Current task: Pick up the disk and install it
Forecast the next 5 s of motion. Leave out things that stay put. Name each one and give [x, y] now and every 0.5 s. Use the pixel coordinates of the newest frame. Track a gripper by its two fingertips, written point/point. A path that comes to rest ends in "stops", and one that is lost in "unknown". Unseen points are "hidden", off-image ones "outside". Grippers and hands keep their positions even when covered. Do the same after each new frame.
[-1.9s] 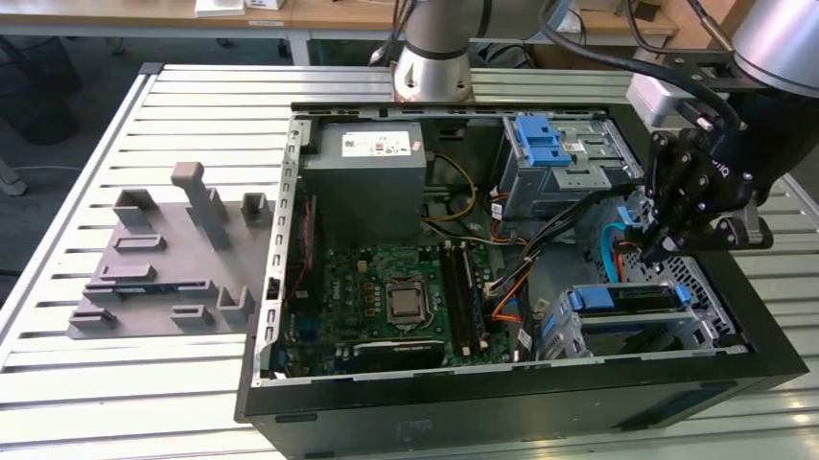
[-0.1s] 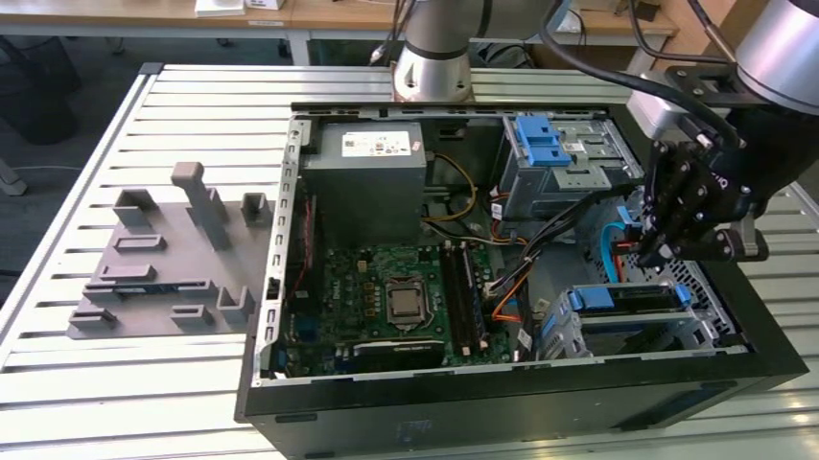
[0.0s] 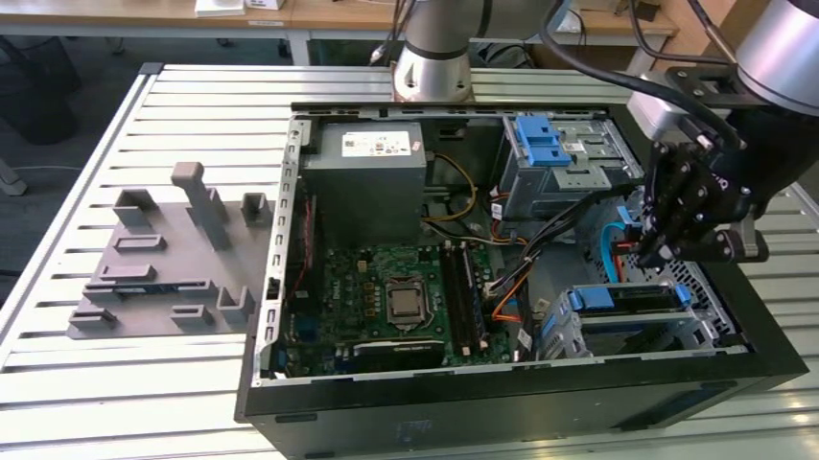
gripper: [648, 255]/[651, 261] [649, 260]/[652, 267] [649, 262]/[652, 269] [649, 266]/[652, 273] [649, 267]/[652, 274] stops

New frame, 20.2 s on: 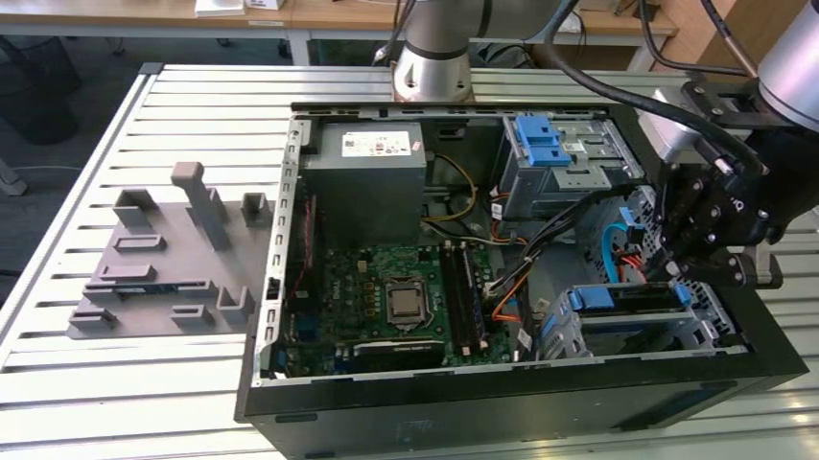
gripper: [656, 275]/[656, 275] [650, 275]/[651, 276] [651, 273]/[651, 273] [652, 270]/[653, 270] [648, 268]/[649, 269] [646, 267]/[646, 268] [643, 267]/[644, 267] stops

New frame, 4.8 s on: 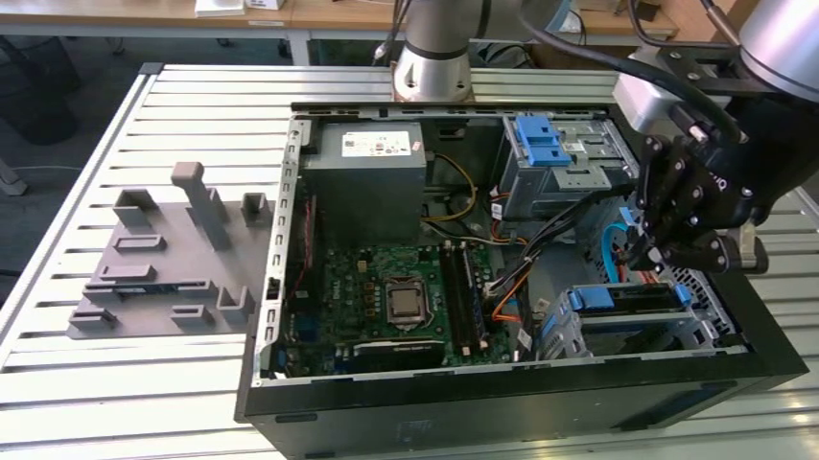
gripper: [639, 263]/[639, 264] [643, 259]/[643, 259] [643, 258]/[643, 259] [643, 258]/[644, 259] [647, 257]/[647, 257] [646, 254]/[647, 255] [644, 250]/[645, 250] [642, 245]/[642, 245] stops

